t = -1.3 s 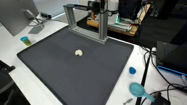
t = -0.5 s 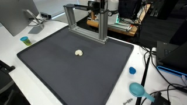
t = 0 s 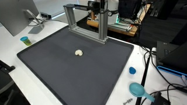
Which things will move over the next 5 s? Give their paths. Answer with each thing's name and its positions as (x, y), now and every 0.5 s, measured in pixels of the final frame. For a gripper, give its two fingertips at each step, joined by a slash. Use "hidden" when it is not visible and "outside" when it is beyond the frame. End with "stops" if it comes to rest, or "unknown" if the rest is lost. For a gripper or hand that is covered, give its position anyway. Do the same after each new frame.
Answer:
gripper: outside outside (86, 1)/(95, 2) (87, 2)/(96, 2) (88, 2)/(97, 3) (88, 3)/(97, 4) (89, 3)/(96, 4) stops

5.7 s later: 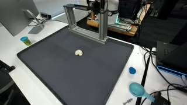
wooden roller: (93, 20) (93, 20) (93, 20) (93, 20) (93, 20) (93, 20) (92, 20) (92, 20) (89, 18) (85, 20) (80, 24)
gripper: (88, 3)/(96, 4) (87, 3)/(95, 4) (87, 3)/(95, 4) (89, 4)/(95, 5) (89, 4)/(95, 5) (89, 4)/(95, 5) (89, 4)/(96, 5) (89, 5)/(95, 5) (87, 2)/(92, 2) outside (66, 4)/(71, 5)

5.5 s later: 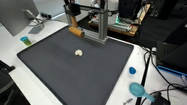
wooden roller: (76, 27) (77, 40) (77, 43) (78, 47) (78, 49) (78, 50) (80, 50) (84, 49) (85, 47) (82, 48) (81, 49)
gripper: (68, 8)/(73, 9) (72, 22)/(74, 24) (73, 25)/(74, 28) (73, 30)/(75, 32) (73, 33)/(75, 36) (73, 34)/(74, 37) (74, 34)/(76, 38) (77, 35)/(79, 38) (78, 34)/(81, 37) (76, 33)/(78, 35) (75, 35)/(77, 37)

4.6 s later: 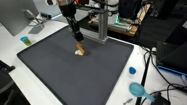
wooden roller: (81, 48) (81, 49) (79, 50) (79, 51) (77, 51) (75, 52) (76, 48) (77, 44) (77, 41) (77, 45) (76, 48)
gripper: (75, 33)/(78, 36) (75, 35)/(77, 37) (72, 35)/(75, 38) (72, 36)/(74, 39) (70, 36)/(71, 40) (68, 37)/(69, 41) (67, 38)/(68, 41) (70, 29)/(73, 31) (71, 25)/(76, 27) (68, 32)/(74, 33) (70, 36)/(77, 37)

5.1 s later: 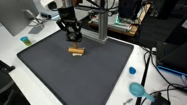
wooden roller: (76, 49) (77, 50) (77, 51) (77, 51) (77, 50) (77, 50) (82, 45) (80, 47) (78, 48) (77, 50) (77, 49)

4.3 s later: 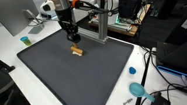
wooden roller: (77, 50) (77, 49) (77, 49) (78, 49) (83, 47) (83, 48) (83, 48) (80, 45) (80, 45) (78, 47) (77, 49)
gripper: (70, 36)/(75, 38) (69, 36)/(73, 38) (70, 36)/(73, 38) (70, 36)/(74, 38) (74, 36)/(78, 39) (75, 36)/(79, 38) (79, 34)/(83, 36) (78, 29)/(82, 31) (78, 30)/(81, 32) (76, 33)/(79, 35) (73, 35)/(76, 37)

